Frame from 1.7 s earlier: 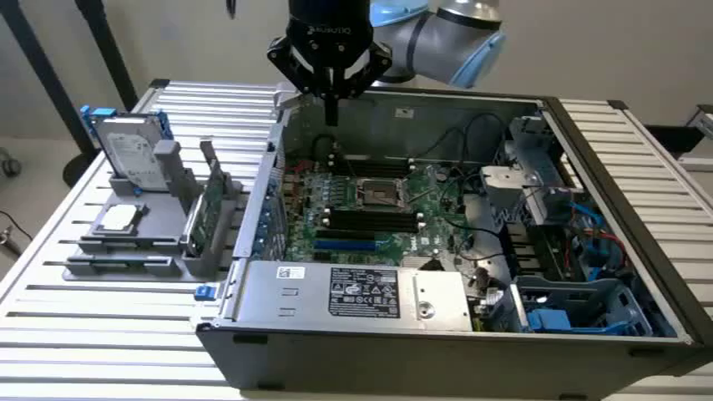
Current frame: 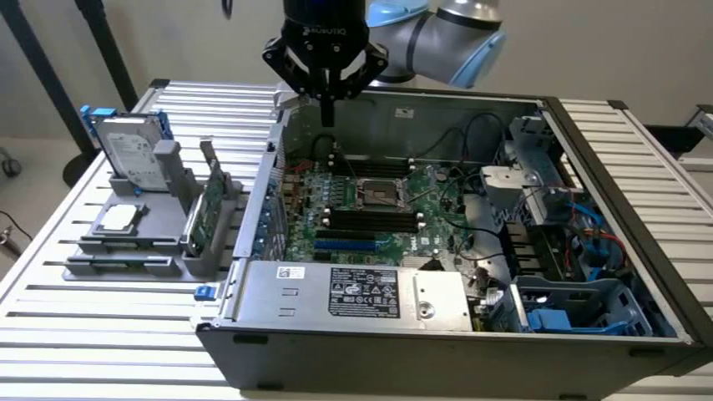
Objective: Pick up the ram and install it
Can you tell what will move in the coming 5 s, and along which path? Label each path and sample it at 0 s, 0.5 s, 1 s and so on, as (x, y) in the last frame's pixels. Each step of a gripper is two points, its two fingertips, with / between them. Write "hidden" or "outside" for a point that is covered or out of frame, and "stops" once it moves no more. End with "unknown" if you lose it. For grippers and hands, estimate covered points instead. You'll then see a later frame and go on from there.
gripper: (324, 123)/(324, 123) (307, 127)/(307, 127) (288, 130)/(287, 130) (268, 131)/(267, 131) (248, 133)/(248, 133) (229, 135)/(228, 135) (210, 138)/(209, 138) (191, 141)/(190, 141) (172, 144)/(172, 144) (154, 146)/(153, 146) (135, 149)/(135, 149)

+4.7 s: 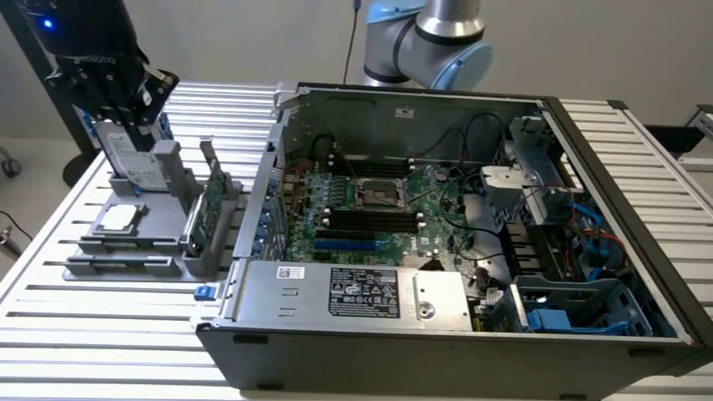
gripper: (146, 148)/(146, 147) (128, 150)/(128, 150) (110, 153)/(110, 153) (92, 156)/(92, 156) (78, 158)/(77, 158) (71, 161)/(71, 161) (67, 166)/(66, 166) (67, 170)/(67, 170) (70, 173)/(69, 172) (73, 176)/(73, 176) (73, 182)/(73, 182)

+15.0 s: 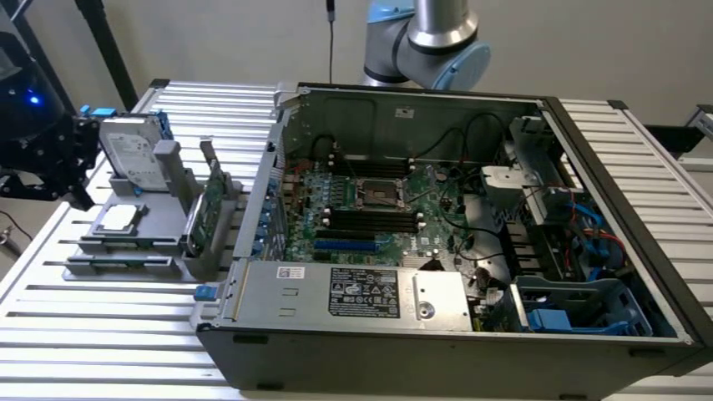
gripper: (83, 207)/(82, 208) (84, 210)/(84, 210) (87, 213)/(87, 214) (90, 217)/(90, 217) (94, 220)/(94, 220) (97, 222)/(97, 223) (103, 220)/(95, 232) (108, 224)/(98, 240) (111, 228)/(101, 245) (113, 233)/(104, 250) (115, 238)/(106, 254)

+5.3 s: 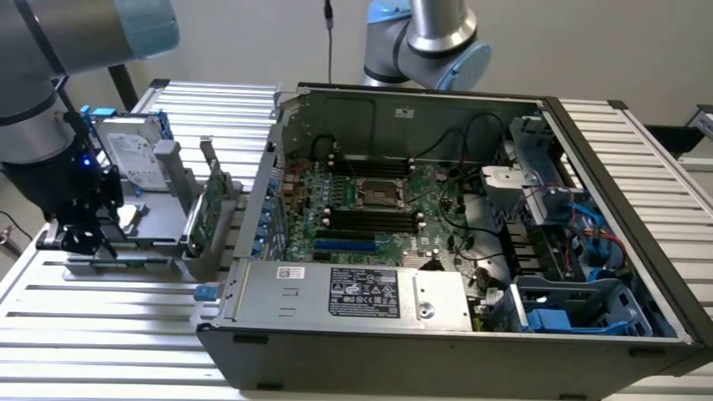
gripper: (117, 241)/(108, 257) (118, 247)/(110, 263) (121, 252)/(112, 268) stops

